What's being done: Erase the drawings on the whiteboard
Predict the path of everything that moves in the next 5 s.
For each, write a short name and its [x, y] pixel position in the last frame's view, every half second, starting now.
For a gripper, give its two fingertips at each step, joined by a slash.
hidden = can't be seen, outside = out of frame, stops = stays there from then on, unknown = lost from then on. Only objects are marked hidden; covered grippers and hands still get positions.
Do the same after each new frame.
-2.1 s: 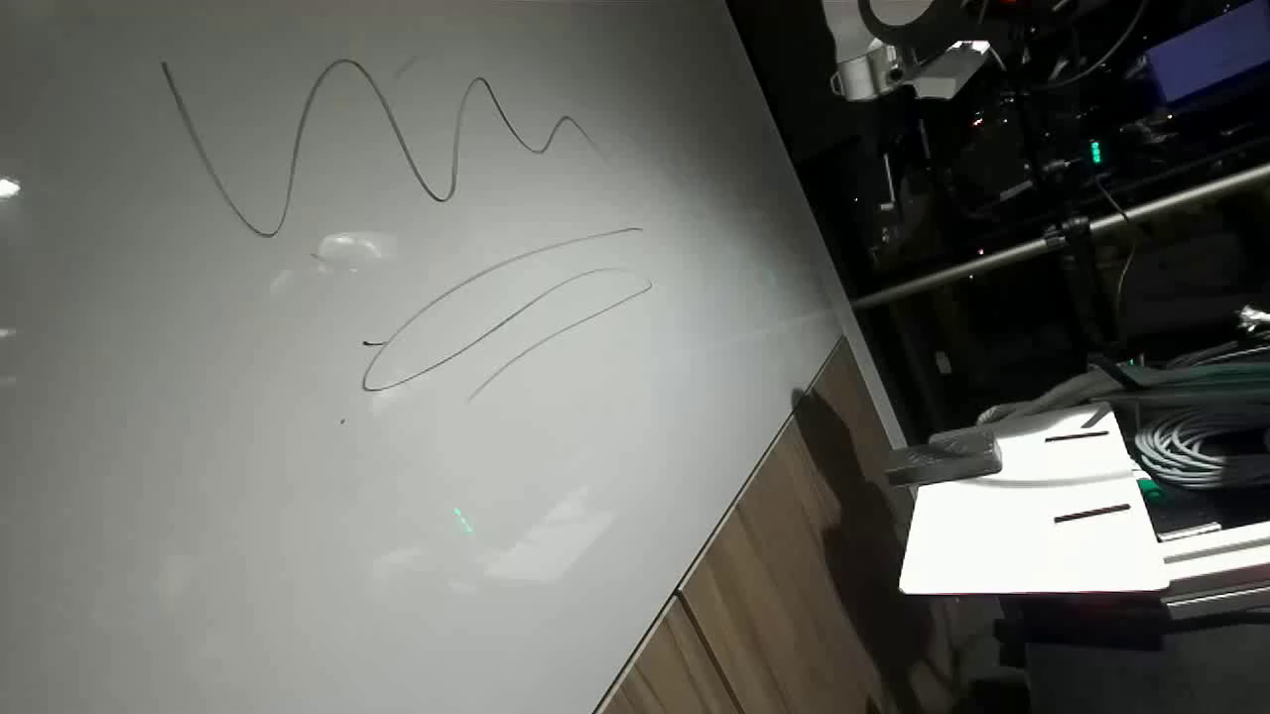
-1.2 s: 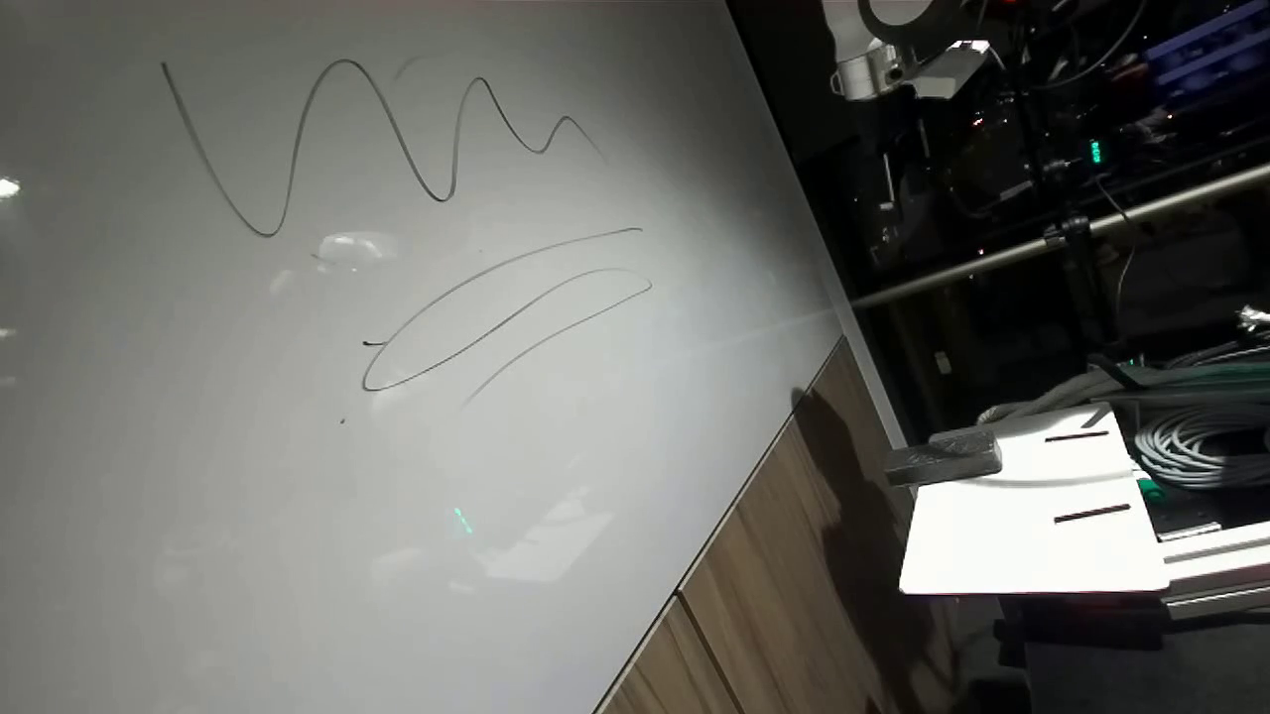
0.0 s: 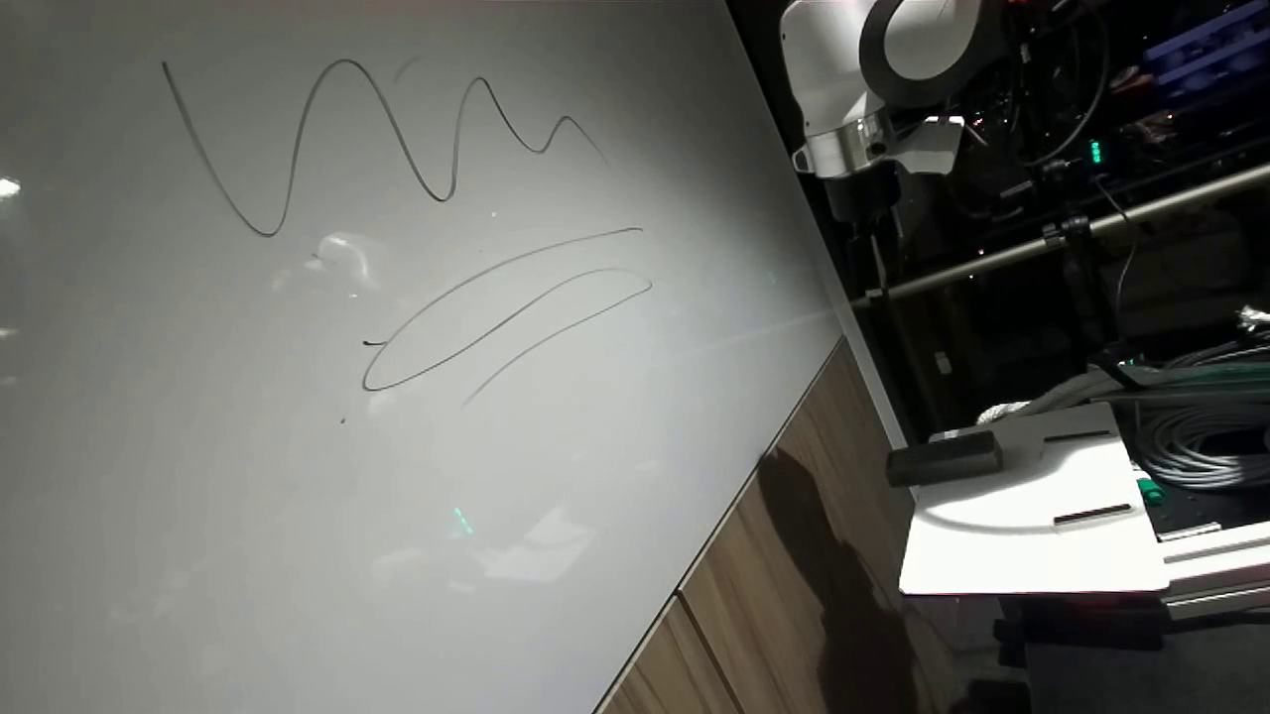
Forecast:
gripper: [891, 276]/[881, 308] [902, 334]/[892, 367] [920, 379]/[913, 417] [946, 413]/[942, 455] [969, 432]/[970, 477] [963, 436]/[964, 483] [964, 435]/[959, 482] [968, 438]/[963, 478] [947, 371]/[946, 406] [929, 344]/[926, 377] [939, 391]/[941, 426]

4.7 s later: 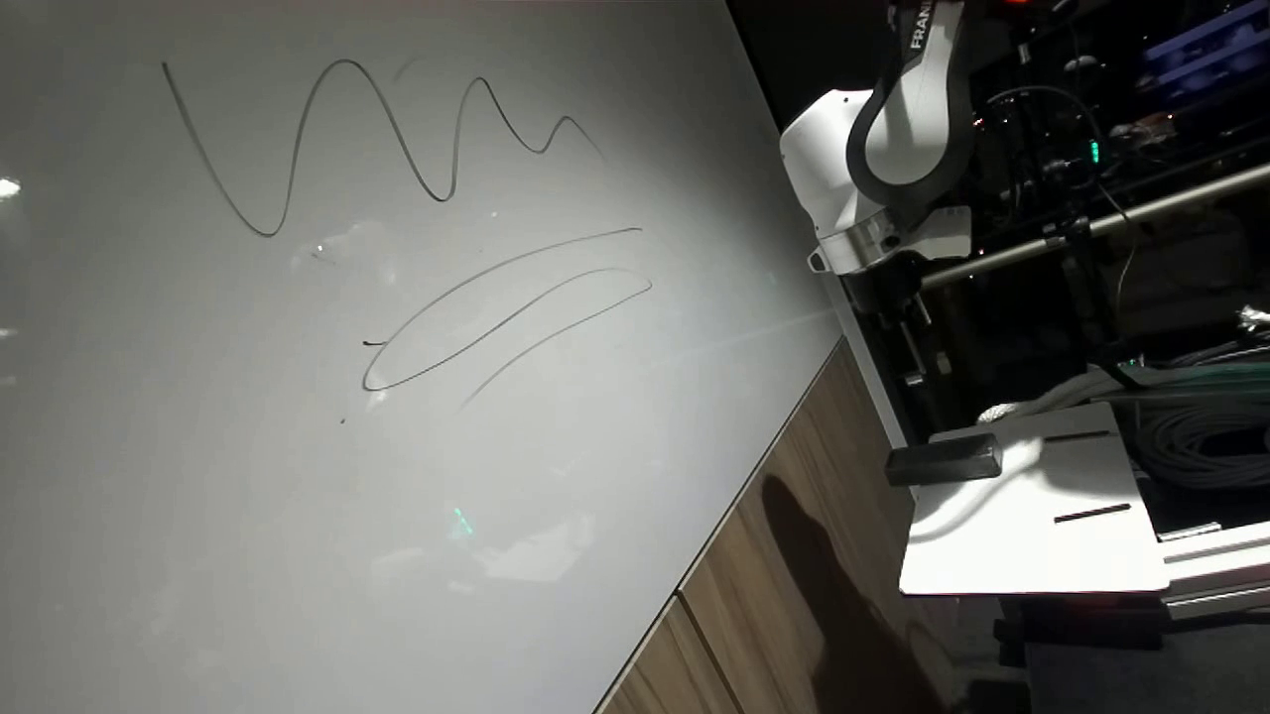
gripper: [928, 362]/[925, 395] [952, 409]/[956, 447] [937, 420]/[945, 466] [951, 425]/[951, 472] [964, 437]/[959, 480] [945, 439]/[942, 482] [959, 429]/[955, 472] [951, 415]/[949, 458] [950, 417]/[948, 459] [951, 420]/[951, 461] [959, 423]/[960, 465]

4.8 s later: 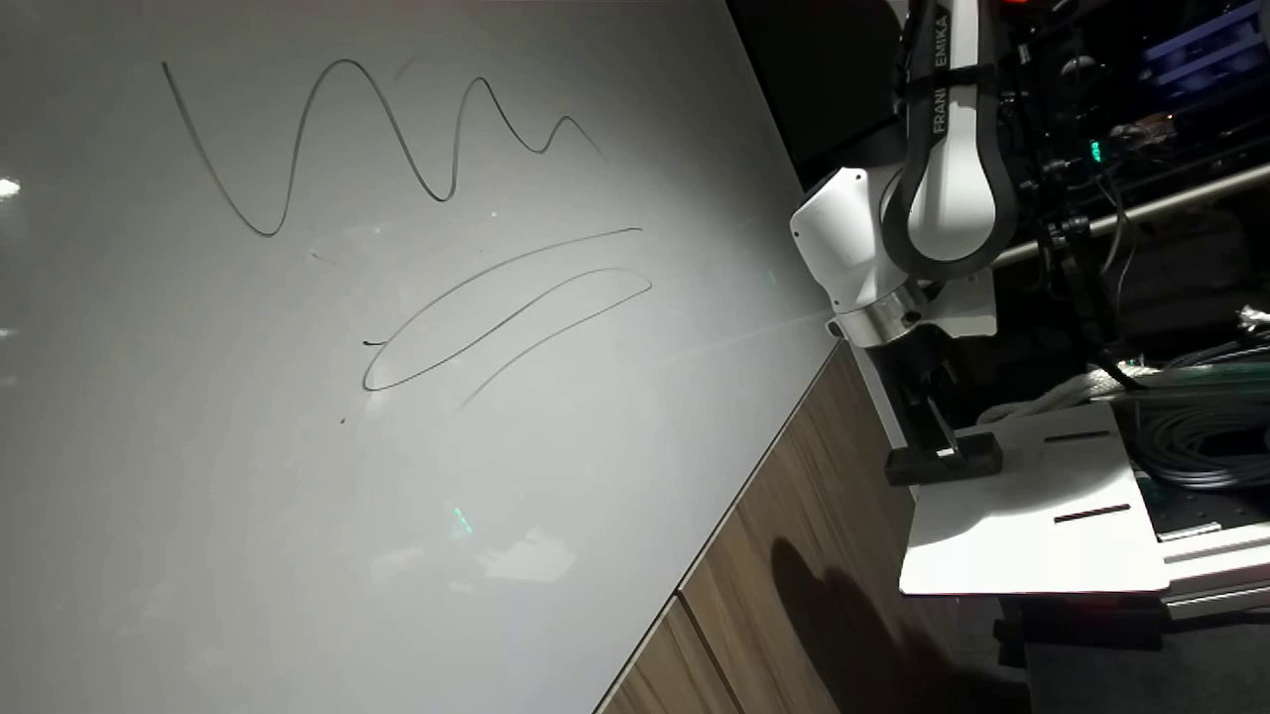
black whiteboard eraser: [945, 460] [945, 460] [945, 460] [935, 455] [886, 430] [837, 406] [752, 351] [614, 253] [476, 155] [386, 94] [350, 93]
gripper: [957, 422]/[958, 464] [963, 424]/[964, 466] [971, 435]/[972, 465] [970, 439]/[972, 463] [945, 432]/[948, 456] [884, 402]/[889, 427] [788, 345]/[791, 369] [643, 263]/[633, 281] [504, 179]/[479, 188] [431, 123]/[397, 127] [418, 130]/[381, 137]

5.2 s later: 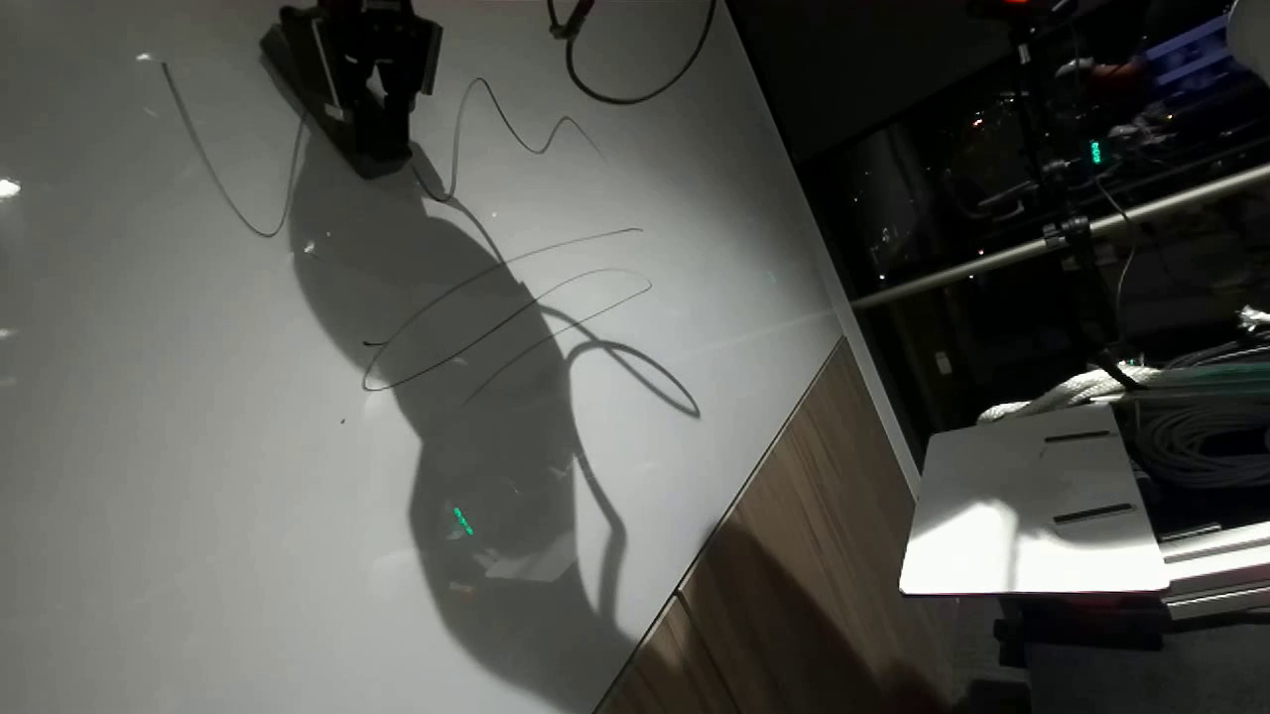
black whiteboard eraser: [335, 99] [203, 175] [198, 123] [202, 61] [255, 61] [350, 115] [419, 132] [465, 115] [511, 98] [502, 108] [456, 135]
gripper: [399, 141]/[360, 150] [298, 220]/[246, 239] [269, 249]/[218, 275] [269, 93]/[226, 107] [311, 81]/[273, 94] [399, 135]/[367, 148] [507, 206]/[485, 225] [572, 195]/[556, 214] [568, 113]/[552, 128] [559, 121]/[544, 138] [505, 150]/[492, 171]

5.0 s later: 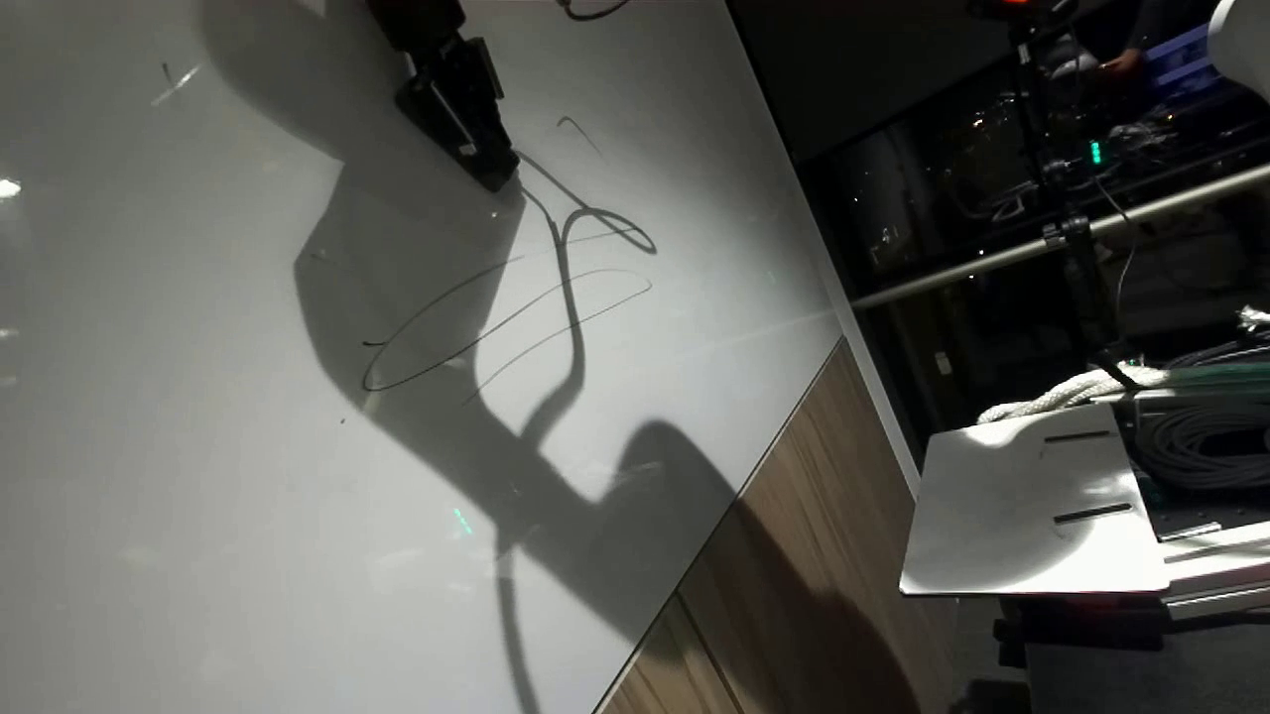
black whiteboard eraser: [456, 135] [446, 151] [501, 133] [575, 131] [611, 164] [638, 205] [660, 240] [629, 255] [566, 292] [483, 330] [416, 353]
gripper: [505, 150]/[492, 171] [494, 170]/[481, 192] [542, 147]/[531, 167] [613, 140]/[601, 158] [645, 160]/[633, 177] [674, 222]/[662, 239] [686, 254]/[675, 271] [660, 261]/[649, 279] [608, 305]/[594, 326] [531, 339]/[513, 366] [475, 359]/[452, 391]

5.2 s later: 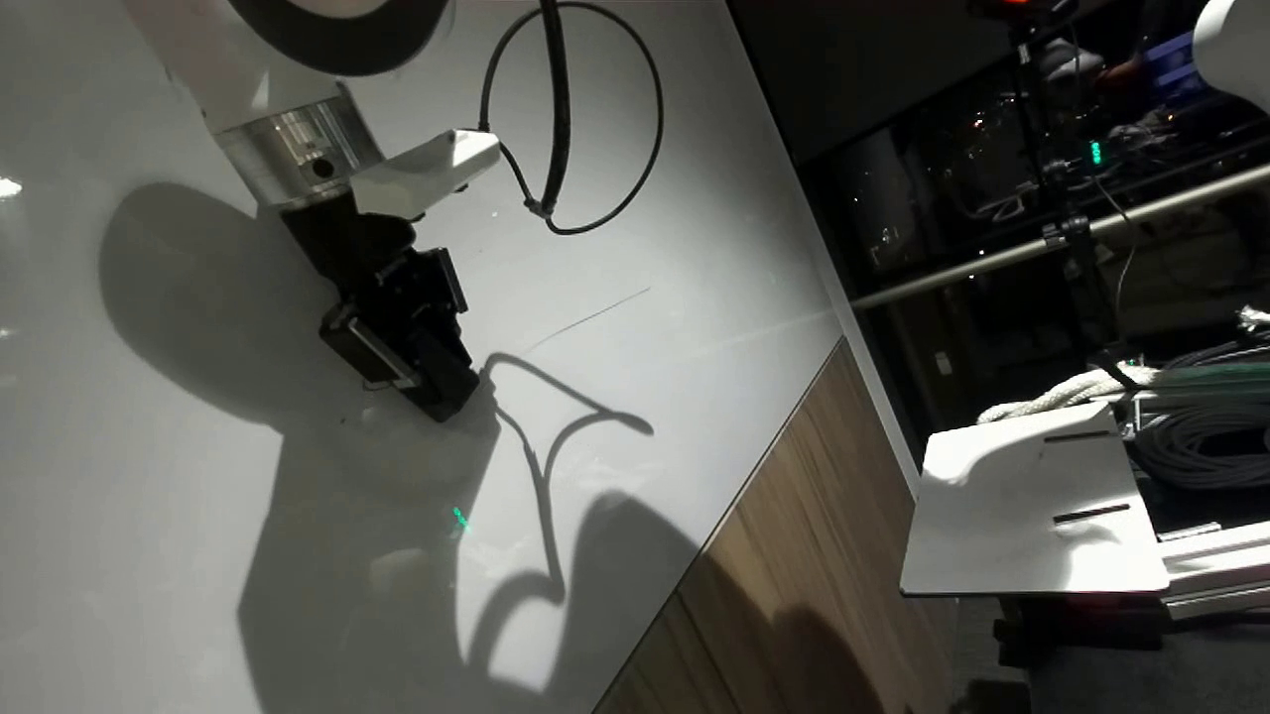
black whiteboard eraser: [401, 359] [360, 402] [369, 432] [468, 350] [573, 286] [614, 282] [646, 287] [683, 295] [809, 341] [905, 389] [944, 431]
gripper: [463, 363]/[439, 395] [432, 394]/[404, 430] [437, 425]/[414, 466] [515, 353]/[502, 386] [605, 288]/[596, 314] [678, 260]/[669, 282] [688, 268]/[678, 290] [707, 300]/[699, 324] [841, 347]/[838, 369] [939, 386]/[940, 409] [983, 430]/[988, 456]

